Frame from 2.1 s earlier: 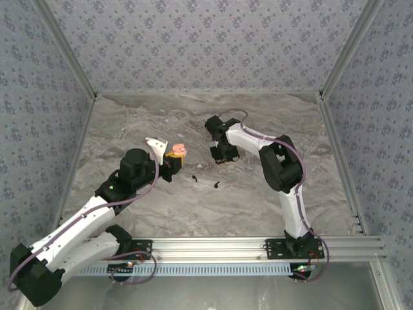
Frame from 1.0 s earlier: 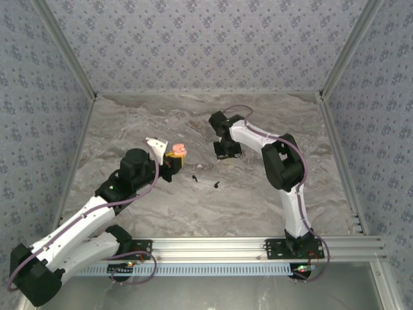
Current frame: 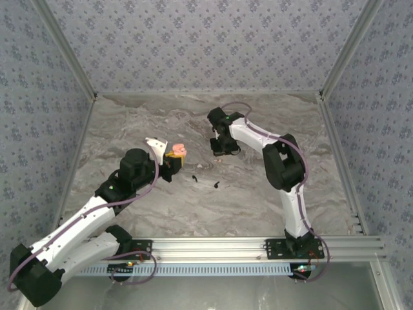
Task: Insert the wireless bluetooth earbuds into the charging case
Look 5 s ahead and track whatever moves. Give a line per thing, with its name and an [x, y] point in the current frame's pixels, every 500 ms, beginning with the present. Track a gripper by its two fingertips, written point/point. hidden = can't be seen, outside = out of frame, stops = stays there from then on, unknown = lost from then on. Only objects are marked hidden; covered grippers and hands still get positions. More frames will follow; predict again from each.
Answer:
robot's right gripper: [219, 155]/[221, 154] [218, 164]/[220, 163] [219, 164]/[220, 164] [221, 163]/[222, 163] [219, 160]/[221, 160] [217, 156]/[223, 156] [212, 154]/[223, 156] [212, 155]/[222, 158] [213, 155]/[220, 157] [217, 156]/[220, 156] [219, 159]/[222, 159]

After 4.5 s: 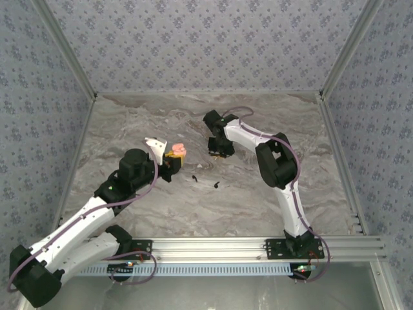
pink charging case: [179, 150] [179, 150] [179, 150] [179, 150] [179, 150] [179, 150] [180, 150] [181, 150] [188, 149] [197, 150] [205, 146]
pink earbud: [217, 154] [219, 158] [221, 160] [221, 160] [221, 160] [222, 160] [223, 161] [224, 161] [229, 160] [228, 149] [224, 142]
robot's left gripper: [178, 155]/[181, 156] [178, 155]/[182, 156] [178, 155]/[182, 156] [178, 155]/[182, 156] [178, 155]/[182, 156] [178, 155]/[182, 156] [178, 155]/[182, 156] [179, 155]/[182, 157] [187, 154]/[190, 156] [196, 155]/[199, 156] [205, 151]/[207, 152]
robot's right gripper: [217, 156]/[220, 156] [219, 159]/[222, 159] [217, 159]/[226, 158] [217, 159]/[226, 158] [217, 158]/[224, 156] [217, 160]/[225, 158] [218, 160]/[225, 158] [221, 159]/[225, 158] [226, 157]/[230, 157] [224, 145]/[228, 145] [221, 136]/[225, 136]

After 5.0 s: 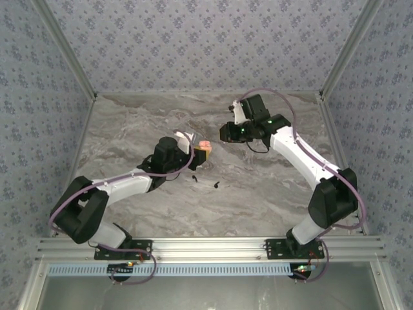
pink charging case: [205, 146] [209, 145] [213, 144] [216, 143] [216, 143] [215, 142] [215, 142] [214, 142] [214, 140] [216, 139] [219, 139]
pink earbud: [224, 142] [220, 142] [216, 141] [212, 141] [212, 141] [212, 141] hidden hidden [211, 139] [213, 139] [215, 139]
robot's left gripper: [205, 151]/[207, 152] [210, 147]/[212, 148] [215, 145]/[217, 147] [216, 146]/[218, 148] [215, 146]/[217, 148] [215, 145]/[217, 147] [214, 145]/[217, 146] [214, 145]/[216, 146] [213, 144]/[216, 146] [214, 144]/[216, 147] [219, 143]/[220, 145]
robot's right gripper: [221, 136]/[225, 136] [215, 132]/[219, 132] [212, 133]/[216, 133] [212, 134]/[216, 134] [212, 134]/[216, 134] [211, 134]/[215, 134] [210, 136]/[214, 136] [208, 138]/[214, 137] [212, 136]/[221, 135] [235, 131]/[242, 132] [233, 135]/[237, 136]

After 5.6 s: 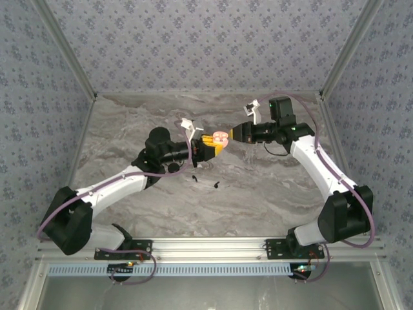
pink charging case: [221, 139] [222, 140] [222, 140] [222, 139] [215, 132] [210, 131] [210, 130] hidden hidden [212, 132] [212, 132]
robot's left gripper: [220, 143]/[221, 146] [222, 144]/[223, 147] [222, 143]/[223, 146] [221, 142]/[223, 145] [213, 135]/[216, 136] [209, 136]/[213, 135] [208, 134]/[212, 133] [206, 134]/[214, 132] [193, 129]/[204, 129] [166, 139]/[182, 139] [159, 164]/[179, 166]
robot's right gripper: [228, 135]/[230, 135] [223, 136]/[224, 136] [223, 135]/[225, 135] [228, 134]/[230, 134] [247, 138]/[250, 139] [250, 153]/[253, 153] [251, 156]/[254, 156] [251, 156]/[255, 157] stops

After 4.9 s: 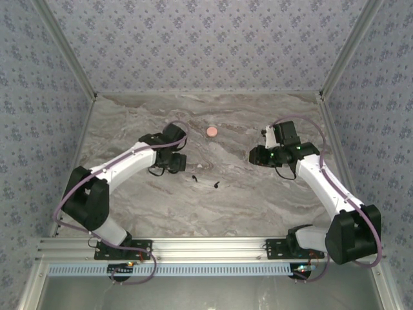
black charging case: [174, 168] hidden hidden [174, 168] [175, 166] [184, 163] [198, 161] [212, 159] stops
robot's left gripper: [159, 163]/[179, 165] [162, 170]/[181, 172] [166, 170]/[183, 171] [168, 170]/[182, 171] [169, 169]/[180, 169] [186, 156]/[196, 157] [206, 160]/[216, 161] [205, 160]/[220, 163] [190, 147]/[204, 145] [194, 162]/[203, 158] [200, 164]/[207, 160]
robot's right gripper: [250, 158]/[256, 159] [250, 158]/[256, 159] [251, 158]/[257, 159] [251, 158]/[257, 159] [251, 158]/[257, 159] [251, 158]/[257, 159] [251, 158]/[257, 159] [251, 159]/[257, 160] [244, 159]/[251, 160] [224, 153]/[230, 154] [217, 154]/[221, 155]

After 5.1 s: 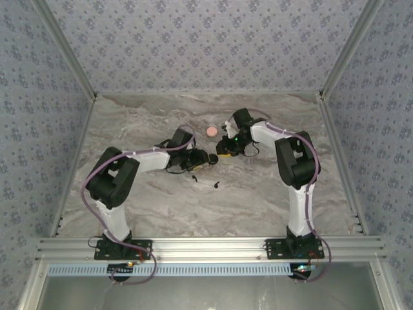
black charging case: [212, 159] [212, 159] [212, 159] [212, 159] [214, 158] [213, 158] [213, 159] [212, 158] [209, 151] [210, 131] [212, 130]
robot's left gripper: [200, 165]/[207, 161] [202, 165]/[209, 161] [206, 163]/[212, 159] [208, 161]/[213, 158] [209, 160]/[213, 157] [210, 158]/[214, 155] [211, 158]/[215, 155] [212, 159]/[214, 158] [205, 150]/[208, 149] [209, 130]/[210, 130] [212, 130]/[213, 130]
robot's right gripper: [217, 154]/[221, 155] [216, 155]/[220, 156] [216, 156]/[219, 157] [216, 156]/[219, 157] [217, 156]/[219, 157] [217, 156]/[220, 157] [218, 157]/[221, 158] [218, 158]/[221, 159] [233, 143]/[239, 146] [235, 128]/[240, 129] [221, 131]/[224, 131]

